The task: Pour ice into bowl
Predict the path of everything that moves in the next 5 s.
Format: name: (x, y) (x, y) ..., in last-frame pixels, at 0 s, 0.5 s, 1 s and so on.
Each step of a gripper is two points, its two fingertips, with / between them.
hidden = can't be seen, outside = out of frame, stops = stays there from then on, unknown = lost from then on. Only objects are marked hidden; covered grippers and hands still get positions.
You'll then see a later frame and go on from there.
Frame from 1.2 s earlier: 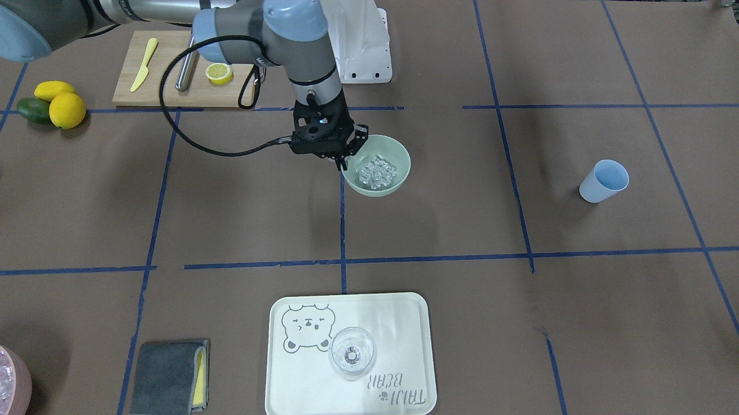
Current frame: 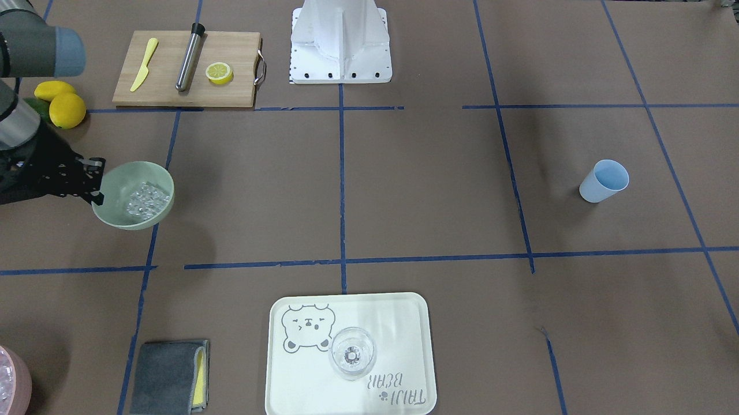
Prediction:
light green bowl with ice: (133, 195) (107, 196) (83, 197) (84, 201) stops
robot's right gripper: (103, 203)/(100, 203) (60, 193)/(58, 193) (54, 204)/(52, 205) (58, 209)/(53, 210) (24, 209)/outside outside outside outside outside outside outside

